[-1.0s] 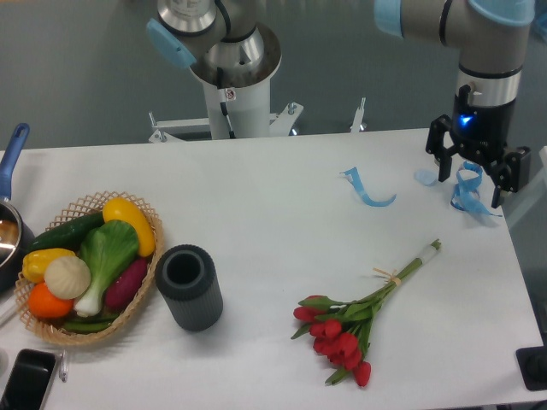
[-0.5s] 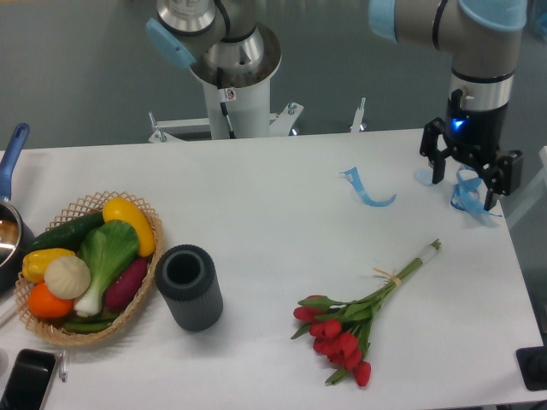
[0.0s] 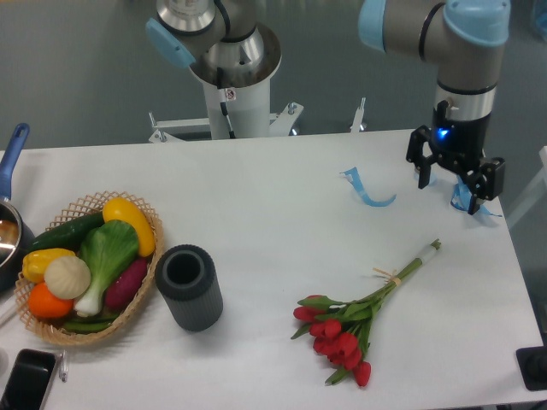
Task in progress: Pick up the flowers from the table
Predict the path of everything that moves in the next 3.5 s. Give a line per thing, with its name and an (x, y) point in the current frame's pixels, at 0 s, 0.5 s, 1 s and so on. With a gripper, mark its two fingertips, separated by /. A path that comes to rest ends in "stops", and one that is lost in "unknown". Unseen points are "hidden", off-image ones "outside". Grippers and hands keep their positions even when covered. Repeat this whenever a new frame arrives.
bouquet of red tulips: (359, 317) (359, 317) (359, 317) (359, 317) (359, 317) (359, 317) (363, 321) (375, 323)
black two-finger gripper: (422, 187)/(473, 214) (395, 224)/(445, 251) (374, 254)/(422, 282) (360, 273)/(405, 302) (351, 286)/(393, 315) (351, 294)/(383, 317) (366, 298)/(384, 310) (388, 295)/(402, 302)

